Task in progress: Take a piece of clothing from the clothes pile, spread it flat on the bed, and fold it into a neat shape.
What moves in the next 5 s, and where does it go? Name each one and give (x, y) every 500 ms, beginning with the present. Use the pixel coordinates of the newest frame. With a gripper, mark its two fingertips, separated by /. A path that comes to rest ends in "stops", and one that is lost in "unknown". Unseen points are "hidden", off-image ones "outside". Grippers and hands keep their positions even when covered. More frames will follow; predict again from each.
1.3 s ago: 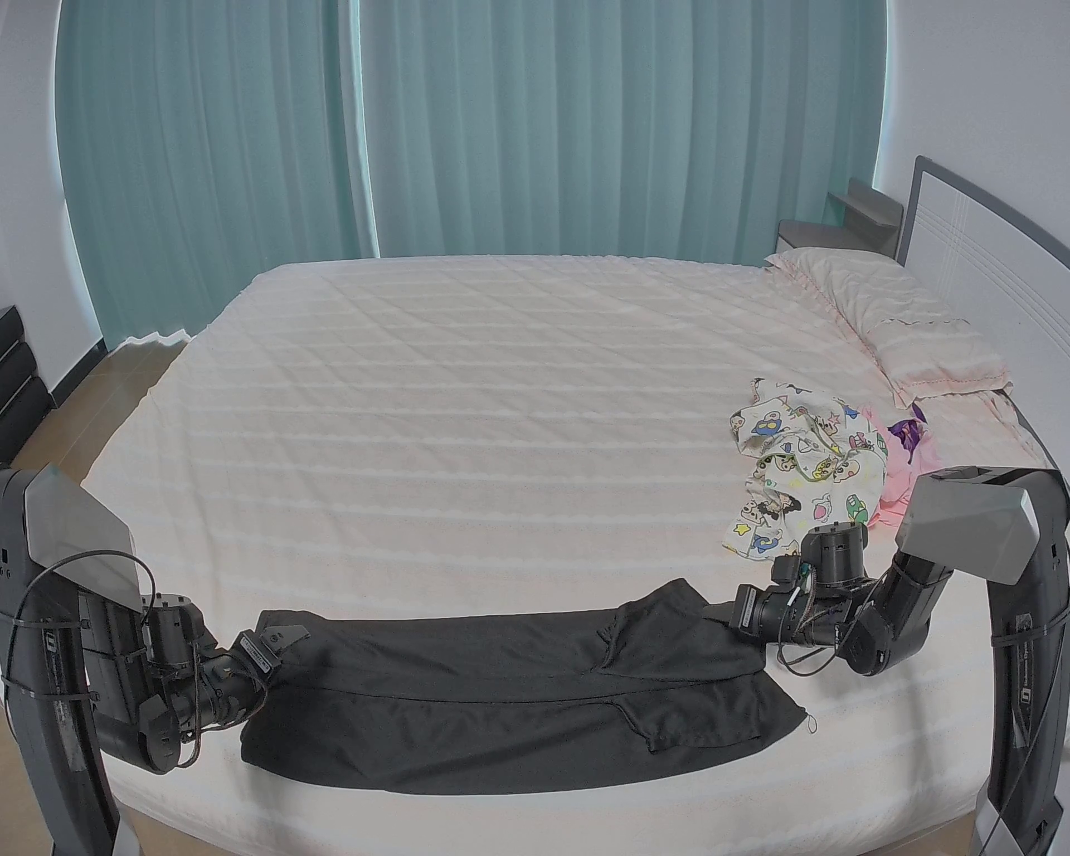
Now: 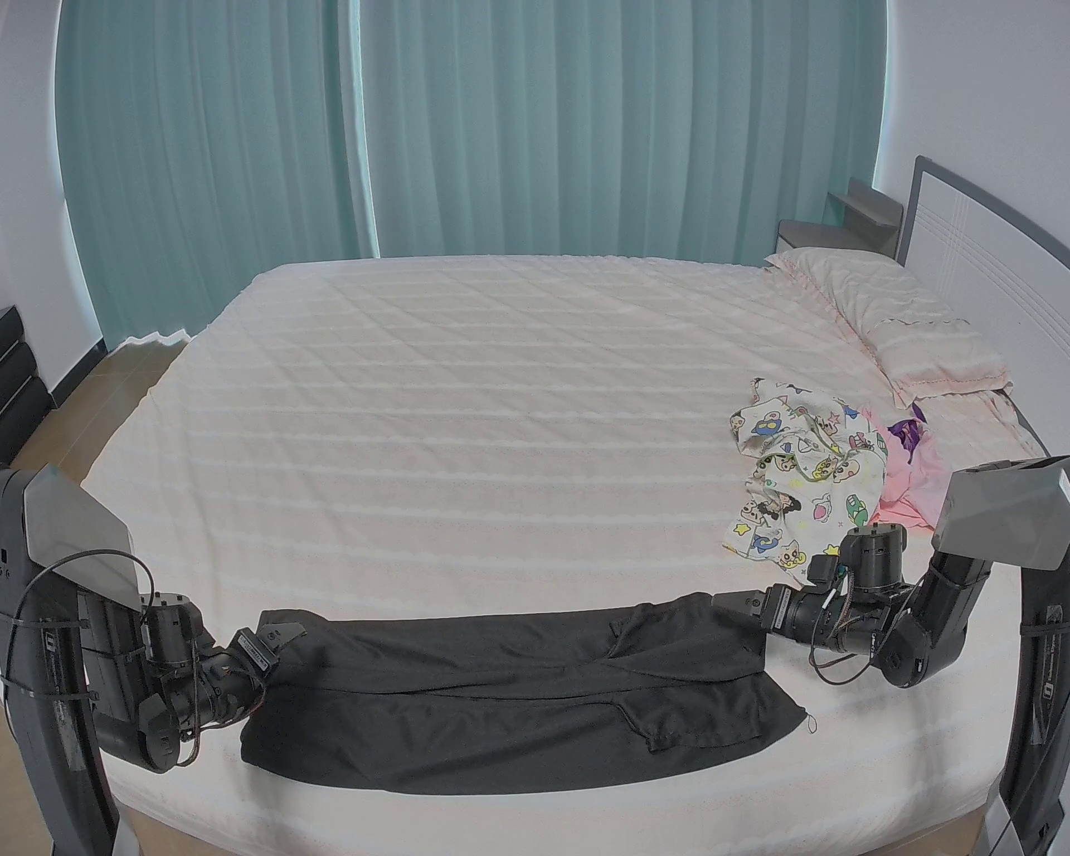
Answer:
robot's left gripper: (266, 678)/(300, 630) (227, 634)/(268, 589) (250, 613)/(292, 575) (251, 627)/(295, 592) (258, 607)/(260, 605) (244, 593)/(246, 591) stops
robot's right gripper: (716, 597)/(761, 616) (717, 593)/(761, 615) (711, 602)/(755, 623) (704, 608)/(748, 628) (704, 609)/(748, 629) (705, 609)/(750, 630) (716, 600)/(761, 621) (726, 597)/(772, 619) (716, 616)/(763, 638) (722, 634)/(737, 640) (731, 635)/(737, 637)

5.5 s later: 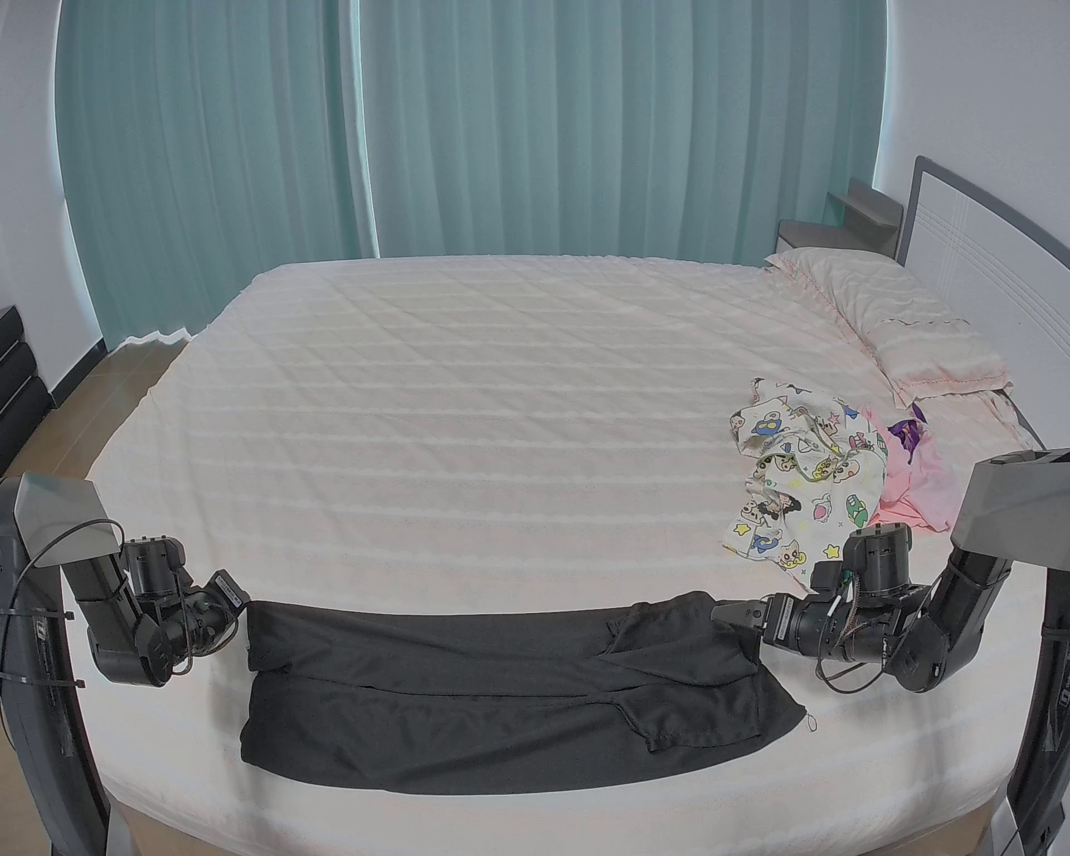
robot's right gripper: (716, 612)/(764, 630) (710, 642)/(760, 654) (696, 639)/(745, 650) (726, 644)/(728, 645) (724, 641)/(739, 645) (696, 624)/(741, 646) (696, 613)/(742, 634) (693, 630)/(740, 650) (703, 639)/(717, 645) (719, 607)/(722, 608) (732, 623)/(735, 624)

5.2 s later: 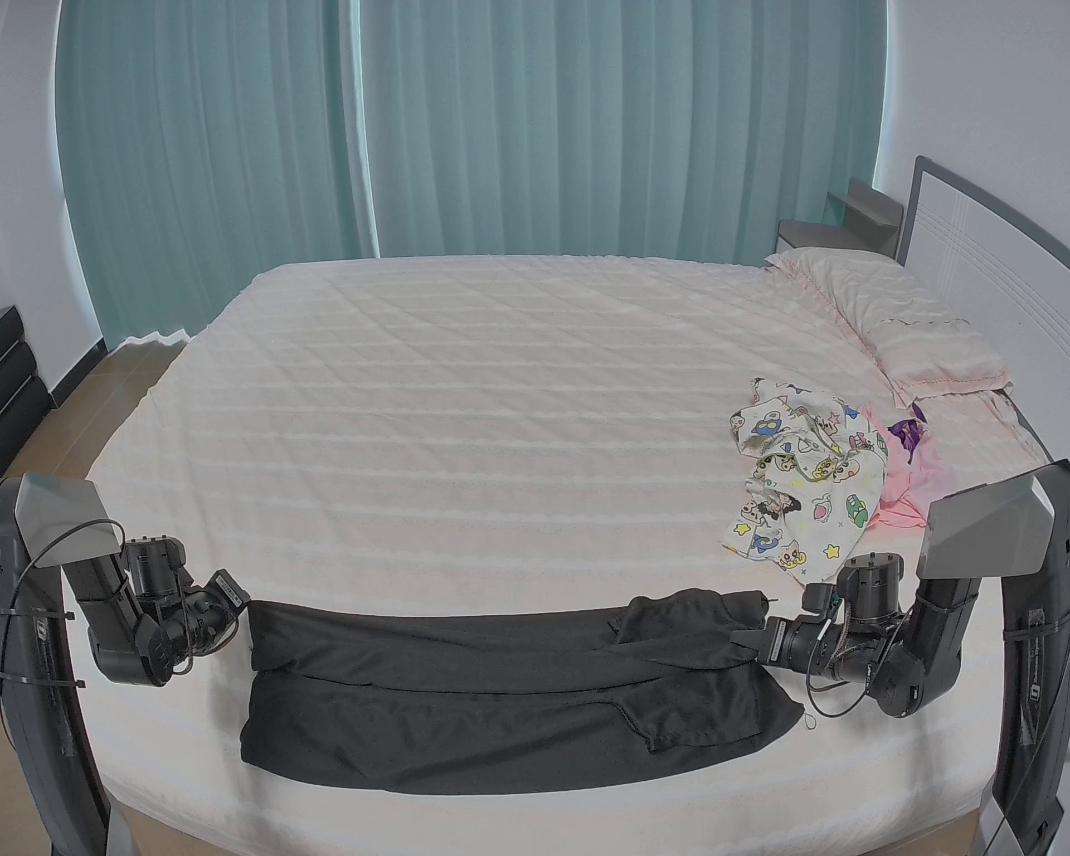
black garment: (517, 694) (517, 694) (517, 694) (517, 694) (517, 693) (517, 692) (517, 694) (517, 691) (517, 678) (518, 666) (518, 655)
robot's left gripper: (244, 598)/(246, 596) (244, 599)/(246, 597) (229, 620)/(264, 578) (232, 614)/(261, 566) (232, 614)/(261, 565) (232, 615)/(261, 566) (230, 615)/(261, 568) (230, 650)/(275, 616) (246, 723)/(300, 700) (238, 724)/(294, 701) (238, 718)/(294, 694)
robot's right gripper: (735, 633)/(737, 633) (715, 627)/(759, 637) (717, 588)/(762, 603) (687, 595)/(733, 611) (701, 607)/(715, 612) (720, 588)/(722, 589) (702, 588)/(745, 605) (716, 585)/(761, 604) stops

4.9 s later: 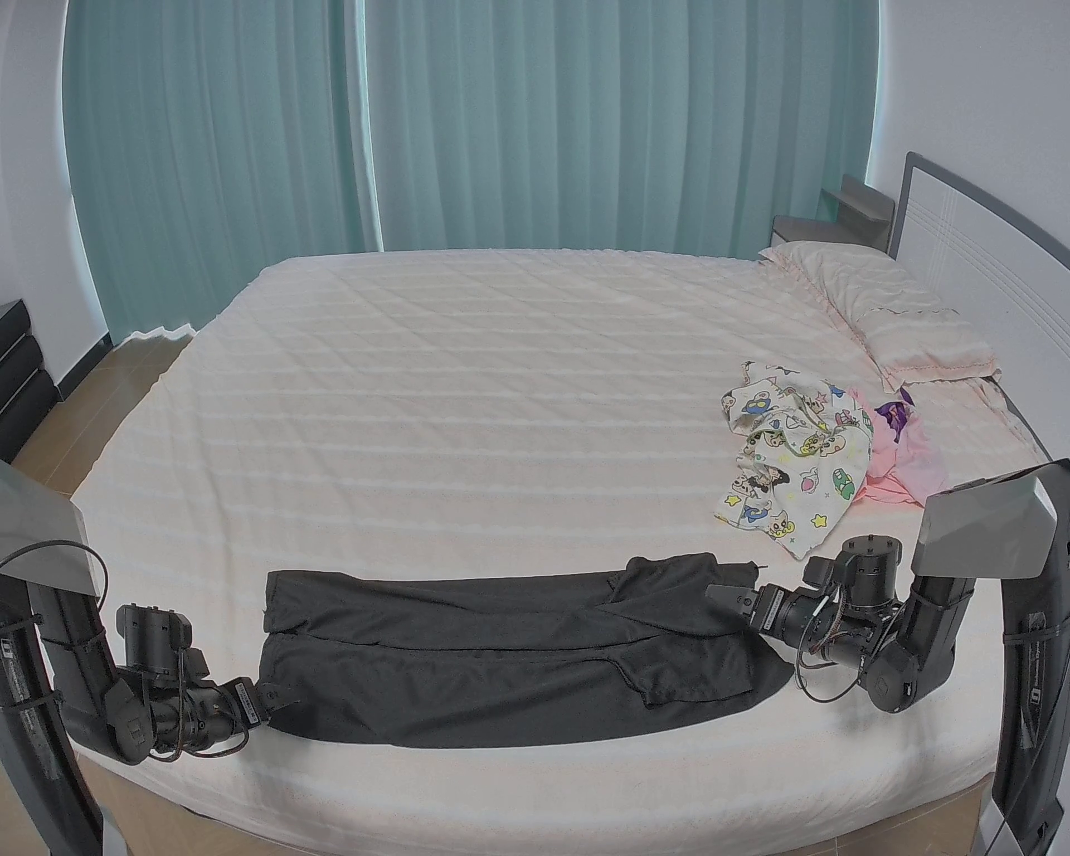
robot's left gripper: (238, 720)/(294, 697) (247, 712)/(295, 689) (262, 718)/(265, 717) (246, 728)/(276, 716) (238, 675)/(288, 638) (246, 645)/(292, 604) (266, 636)/(289, 613) (270, 639)/(272, 637) (262, 643)/(264, 641) (258, 645)/(261, 643) (229, 652)/(278, 614)

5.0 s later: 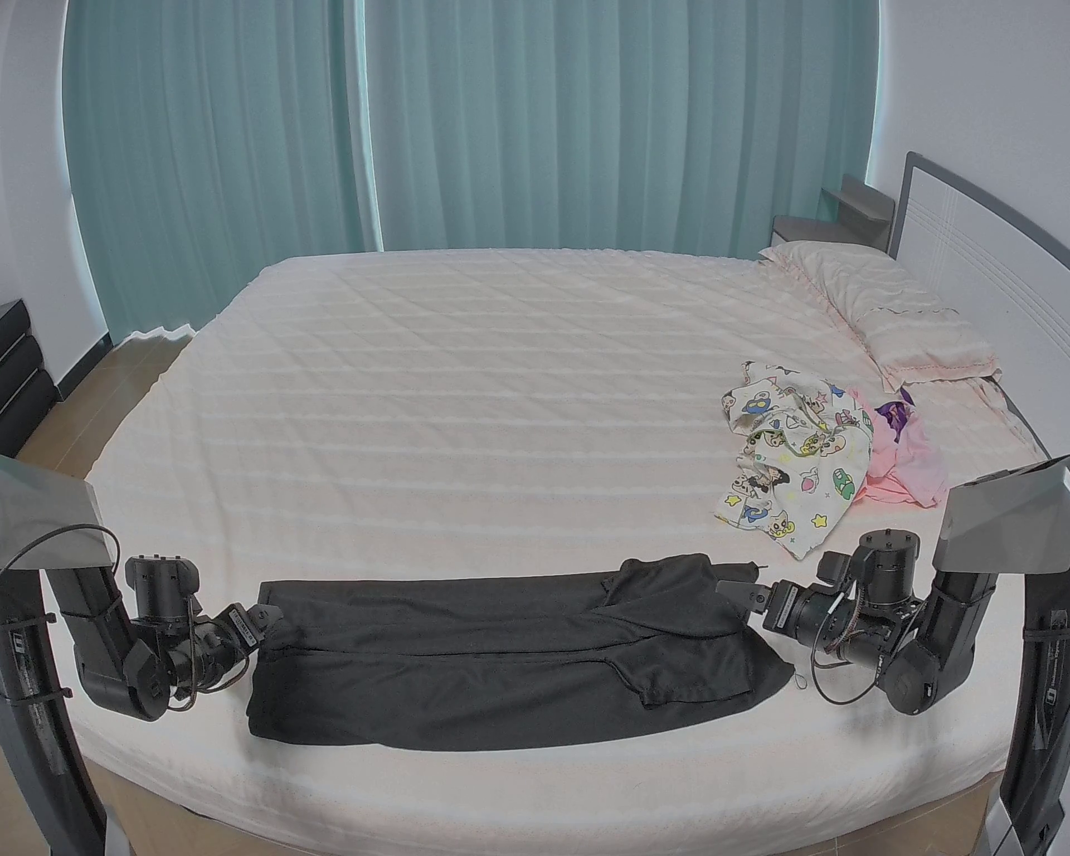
black garment: (512, 657) (512, 657) (512, 657) (512, 657) (512, 657) (511, 657) (510, 657) (508, 658) (503, 660) (483, 661) (453, 662)
robot's left gripper: (229, 652)/(278, 614) (242, 653)/(296, 634) (245, 634)/(295, 615) (255, 638)/(305, 625) (264, 641)/(314, 631) (270, 639)/(318, 629) (291, 639)/(294, 638) (275, 628)/(279, 627) (263, 622)/(267, 621) (238, 625)/(241, 624) (158, 595)/(160, 593)
robot's right gripper: (722, 584)/(768, 603) (757, 614)/(795, 647) (756, 639)/(795, 673) stops

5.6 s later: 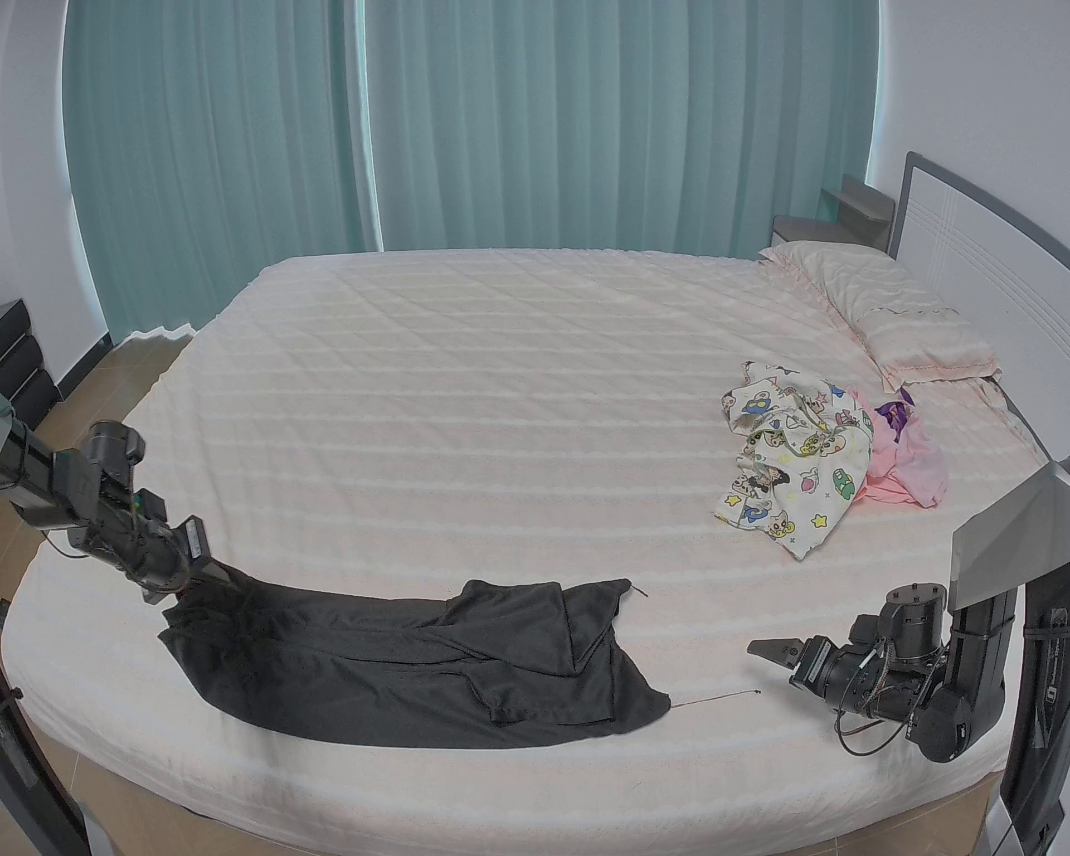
black garment: (416, 664) (455, 667) (431, 667) (379, 664) (338, 663) (326, 662) (329, 655) (332, 647) (350, 640) (372, 633) (438, 636)
robot's left gripper: (222, 584)/(226, 581) (329, 594)/(334, 592) (362, 600)/(367, 597) (402, 603)/(407, 601) (414, 597)/(420, 594) (371, 619)/(445, 588) (384, 590)/(456, 541) (356, 664)/(420, 612) (352, 684)/(405, 619) (290, 640)/(323, 564) (269, 633)/(297, 561)
robot's right gripper: (752, 645)/(792, 677) (753, 643)/(792, 676) (753, 643)/(793, 676) (753, 643)/(792, 676) (752, 645)/(792, 677) (752, 647)/(792, 679) (752, 649)/(792, 681) (748, 655)/(789, 686) (744, 658)/(786, 688) (698, 647)/(749, 672) (615, 610)/(674, 632)

